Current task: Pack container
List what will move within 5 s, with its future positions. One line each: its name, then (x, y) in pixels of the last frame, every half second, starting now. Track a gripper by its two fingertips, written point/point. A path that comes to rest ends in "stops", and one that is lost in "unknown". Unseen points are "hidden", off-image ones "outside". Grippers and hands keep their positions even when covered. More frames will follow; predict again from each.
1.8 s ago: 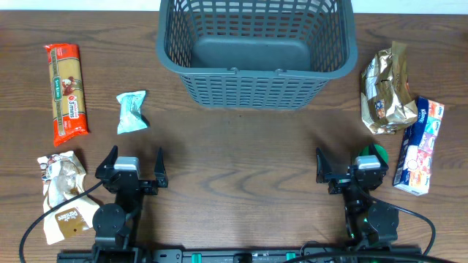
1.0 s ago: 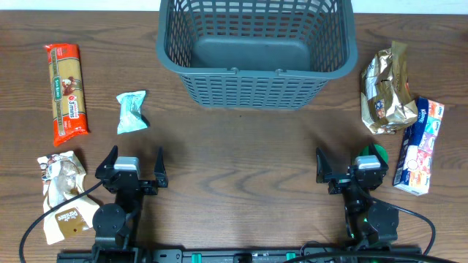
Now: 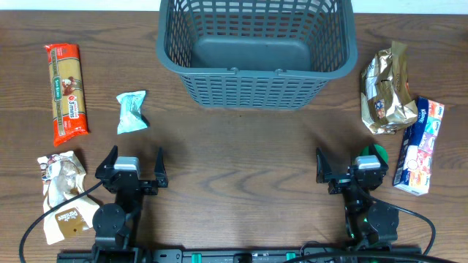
robot's left gripper: (119, 147)/(159, 149) (119, 147)/(159, 149) (119, 149)/(158, 149) (107, 121)/(150, 116) (108, 114)/(151, 108) (104, 118)/(148, 112) stops
robot's right gripper: (324, 149)/(363, 145) (324, 149)/(363, 145) (322, 148)/(360, 145) (345, 132)/(384, 140) (394, 79)/(443, 93) (399, 51)/(442, 57) (377, 71)/(412, 77) (366, 84)/(398, 89) (363, 89)/(394, 94) (363, 90)/(393, 94) (374, 90)/(384, 92)

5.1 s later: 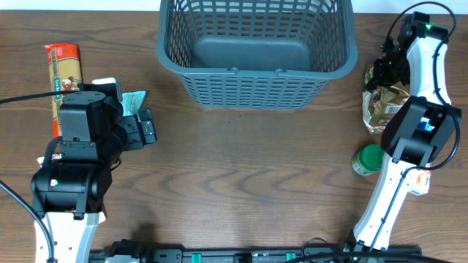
gold foil bag: (388, 92) (388, 92) (405, 72) (406, 38) (317, 20) (268, 54) (272, 58) stops
robot's right gripper: (377, 90)/(383, 91) (378, 88)/(385, 89) (393, 66)/(401, 68) outside outside (262, 64)/(265, 58) (257, 73)/(274, 47) outside/(463, 4) (454, 97)/outside (408, 134)/(438, 158) (395, 142)/(424, 160)

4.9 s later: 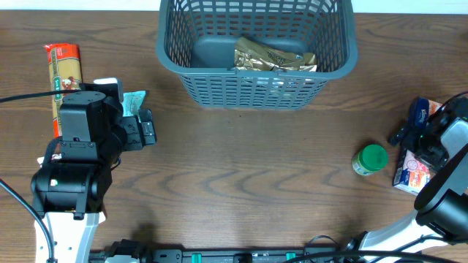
Kleenex tissue multipack: (419, 145) (415, 141) (413, 134) (365, 60) (305, 8) (267, 26) (265, 44) (264, 50) stops
robot's right gripper: (396, 143)/(425, 163) (404, 147)/(413, 153) (407, 137)/(409, 138) (413, 4)/(416, 3) (299, 3)/(300, 1) (278, 39)/(279, 37) (272, 57)/(286, 30) outside (415, 67)/(456, 94) (381, 117)/(416, 141) (360, 144)/(389, 166)

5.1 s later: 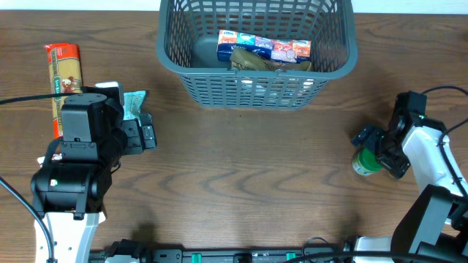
green-lidded jar: (370, 159) (370, 159) (371, 161) (403, 109) hidden hidden hidden hidden (298, 54) stops
robot's left gripper: (104, 122)/(148, 118) (104, 122)/(148, 118) (104, 122)/(148, 118) (104, 122)/(148, 118) (104, 122)/(148, 118) (104, 122)/(148, 118) (104, 122)/(148, 118) (104, 122)/(148, 118) (104, 122)/(148, 118) (69, 114)/(121, 107) (70, 79)/(116, 74)
robot's right gripper: (359, 145)/(388, 168) (355, 157)/(381, 179) (360, 160)/(377, 173) (378, 123)/(397, 136) (402, 15)/(435, 15) (310, 11)/(335, 0) (292, 45)/(311, 36) (281, 63)/(308, 50) outside (438, 36)/outside (391, 78)/(423, 100)

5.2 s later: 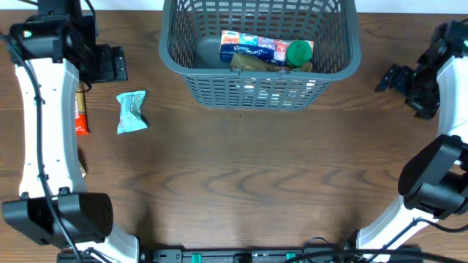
small teal packet: (132, 112) (132, 112) (132, 112) (132, 112) (114, 68) (96, 25) hidden hidden (232, 26) (223, 55) (212, 76)
robot's left gripper: (75, 74)/(119, 72) (104, 106)/(139, 106) (116, 123)/(149, 123) (120, 121)/(146, 120) (132, 122)/(134, 122) (101, 58)/(104, 57) outside (216, 3)/(218, 6) (216, 34)/(218, 36) (211, 32)/(221, 51) (200, 18)/(216, 45)
robot's right gripper: (381, 92)/(412, 112) (376, 100)/(406, 119) stops

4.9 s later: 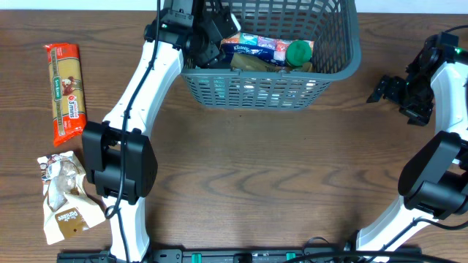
orange spaghetti pack: (67, 94) (67, 94) hidden (67, 94) (67, 94) (67, 94) (67, 94) (70, 94) (70, 67) (126, 10) (249, 14)
robot's left gripper: (204, 27)/(218, 52) outside/(202, 5) outside/(50, 16) (41, 75)/(78, 68) (41, 88)/(76, 82) (50, 94)/(83, 89) (61, 97)/(80, 94) (74, 100)/(77, 100) (72, 62)/(76, 61) outside (253, 2)/(254, 6)

